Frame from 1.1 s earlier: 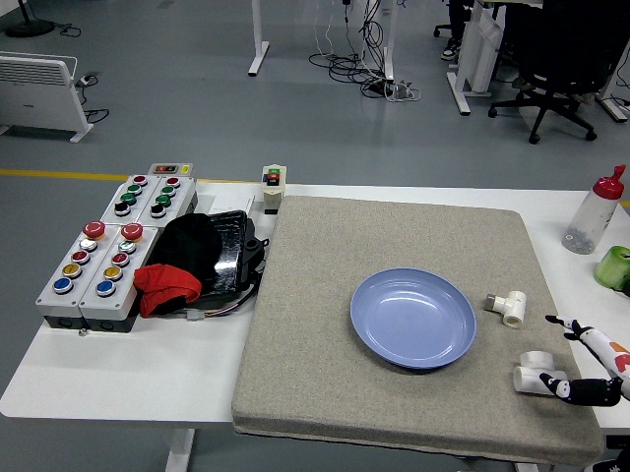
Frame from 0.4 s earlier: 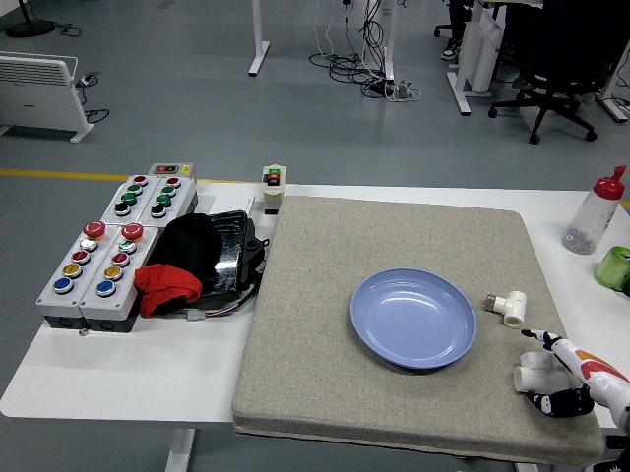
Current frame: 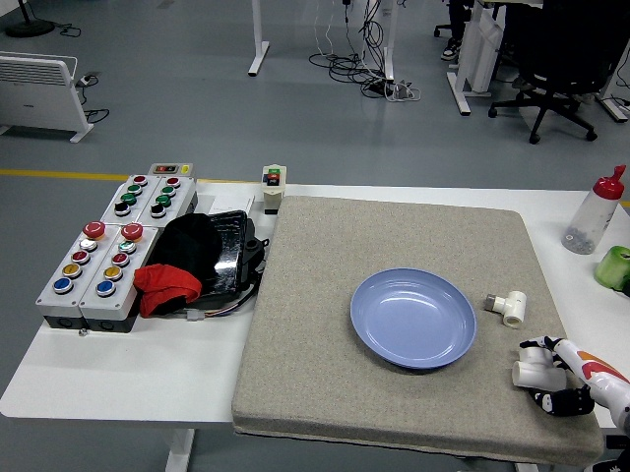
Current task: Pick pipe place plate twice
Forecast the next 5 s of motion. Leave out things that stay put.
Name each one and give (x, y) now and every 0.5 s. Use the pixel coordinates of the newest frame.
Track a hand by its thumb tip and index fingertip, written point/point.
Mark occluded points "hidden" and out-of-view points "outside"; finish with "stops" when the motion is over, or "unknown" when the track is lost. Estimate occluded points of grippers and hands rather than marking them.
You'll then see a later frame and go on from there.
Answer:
large white T-shaped pipe fitting: (537, 371) (523, 346) (446, 314) (428, 330) stops
small white pipe fitting with metal end: (509, 308) (509, 308) (509, 308) (509, 308) (509, 308) (509, 308) (509, 308) (511, 305) (507, 294) (464, 274) (410, 281)
robot hand: (532, 391)/(521, 345) (514, 367)/(505, 320) (440, 335)/(428, 290) (425, 348)/(412, 296) (446, 326)/(443, 264) (484, 305)/(490, 249) (495, 320)/(499, 274) (503, 324)/(504, 287) (500, 313)/(497, 283) (460, 293)/(452, 262) (409, 300)/(397, 267)

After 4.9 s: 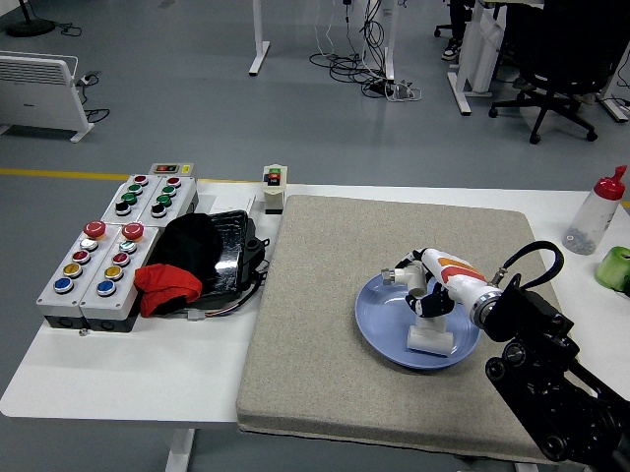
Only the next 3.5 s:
small white pipe fitting with metal end: (409, 278) (409, 288) (406, 292) (406, 292) (406, 292) (406, 292) (406, 292) (413, 300)
robot hand: (408, 298)/(397, 267) (410, 306)/(401, 259) (446, 274)/(449, 225) (541, 191)/(562, 170) (607, 187)/(621, 178) (621, 222)/(628, 211) (628, 228)/(628, 217) (624, 234)/(628, 223)
human hand: outside outside outside outside outside outside (562, 183)/(523, 183) (446, 318)/(414, 323)

